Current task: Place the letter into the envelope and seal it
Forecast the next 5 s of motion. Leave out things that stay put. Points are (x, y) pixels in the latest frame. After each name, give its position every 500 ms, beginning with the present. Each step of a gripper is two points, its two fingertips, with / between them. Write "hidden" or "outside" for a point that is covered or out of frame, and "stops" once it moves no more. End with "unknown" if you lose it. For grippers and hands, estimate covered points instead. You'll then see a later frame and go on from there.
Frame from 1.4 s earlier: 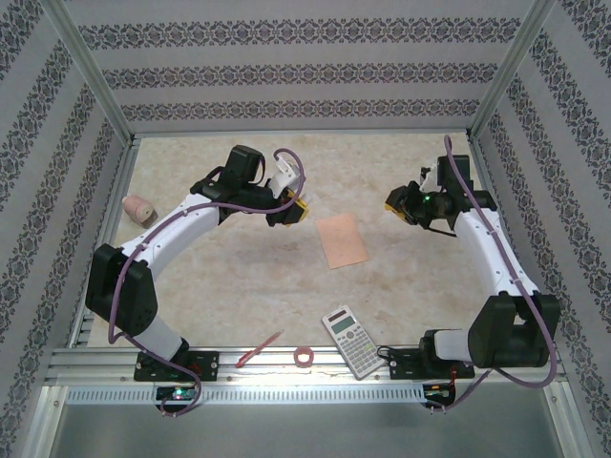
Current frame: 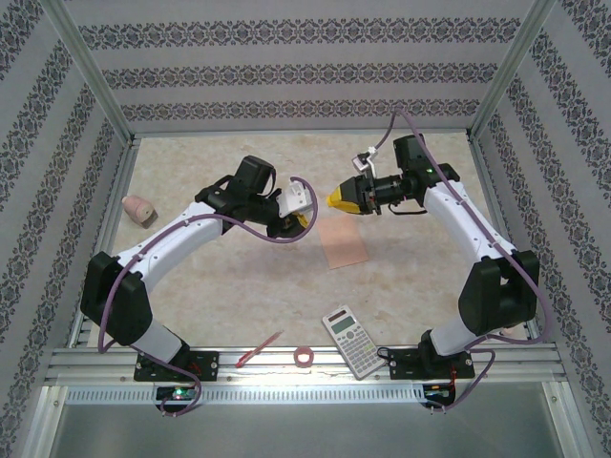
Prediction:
yellow glue cap: (330, 201) (326, 207) (324, 210) (324, 211) (324, 211) (324, 212) hidden hidden hidden hidden hidden
robot's right gripper: (331, 200)/(333, 205) (325, 209)/(328, 213) (323, 211)/(326, 215) (321, 213)/(324, 217) (321, 213)/(324, 217) (320, 214)/(323, 218) (320, 215)/(323, 219) (319, 216)/(322, 220) (319, 217)/(322, 221) (314, 222)/(318, 226) (313, 223)/(316, 227)

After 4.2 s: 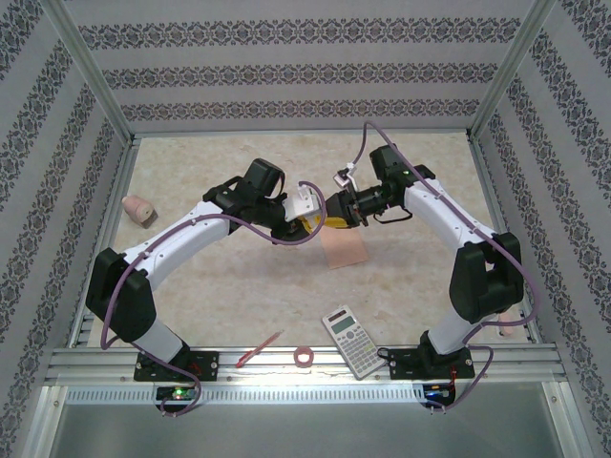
robot's left gripper: (309, 225)/(311, 233) (306, 230)/(307, 237) (306, 229)/(308, 236) (304, 231)/(306, 238) (303, 229)/(306, 236) (300, 229)/(304, 236) (294, 233)/(297, 240) (293, 234)/(296, 241) (304, 225)/(307, 232) (312, 220)/(315, 227) (315, 217)/(318, 224)
robot's right gripper: (318, 219)/(321, 222) (313, 224)/(316, 227) (311, 225)/(314, 229) (307, 227)/(311, 230) (306, 225)/(309, 227) (302, 225)/(305, 227) (295, 229)/(297, 231) (294, 229)/(298, 232) (296, 224)/(303, 232) (304, 219)/(311, 227) (311, 216)/(317, 224)

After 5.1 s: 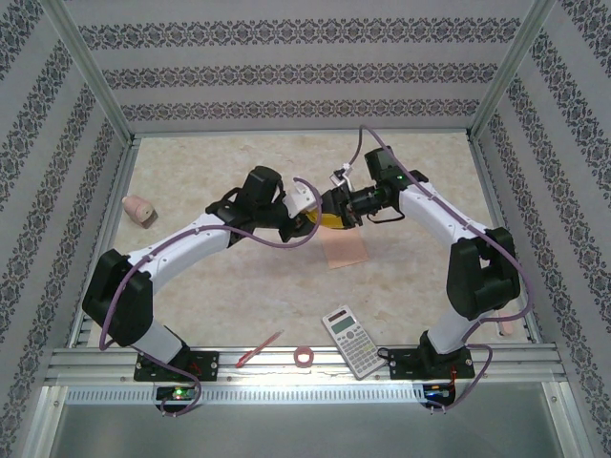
yellow glue stick: (306, 217) (300, 208) (290, 204) (264, 210) (260, 228) (264, 236) (270, 245) (271, 251) (272, 254) stops
yellow glue cap: hidden (313, 199) (299, 192) hidden hidden hidden hidden hidden hidden hidden (266, 240)
robot's left gripper: (313, 215)/(316, 222) (304, 207)/(308, 213) (294, 204)/(299, 209) (265, 205)/(272, 206) (258, 230)/(265, 229) (263, 240)/(270, 237) (269, 247)/(276, 245) (268, 254)/(275, 252) (262, 255)/(277, 253) (259, 252)/(278, 250) (254, 221)/(287, 217)
robot's right gripper: (312, 214)/(319, 222) (324, 207)/(330, 215) (345, 202)/(356, 209) (361, 202)/(375, 208) (371, 214)/(385, 220) (379, 216)/(392, 223) (380, 219)/(393, 226) (380, 222)/(393, 228) (381, 221)/(394, 228) (381, 221)/(394, 228) (378, 208)/(405, 221)

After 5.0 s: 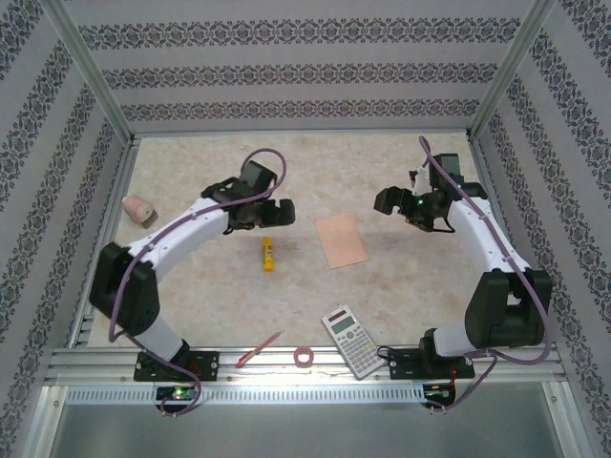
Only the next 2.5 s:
robot's left gripper: (253, 220)/(287, 216) (204, 191)/(240, 191) (174, 218)/(209, 218) (179, 218)/(212, 219) stops
robot's right gripper: (378, 207)/(405, 220) (396, 179)/(427, 190) (402, 208)/(435, 211) (398, 207)/(430, 208) stops

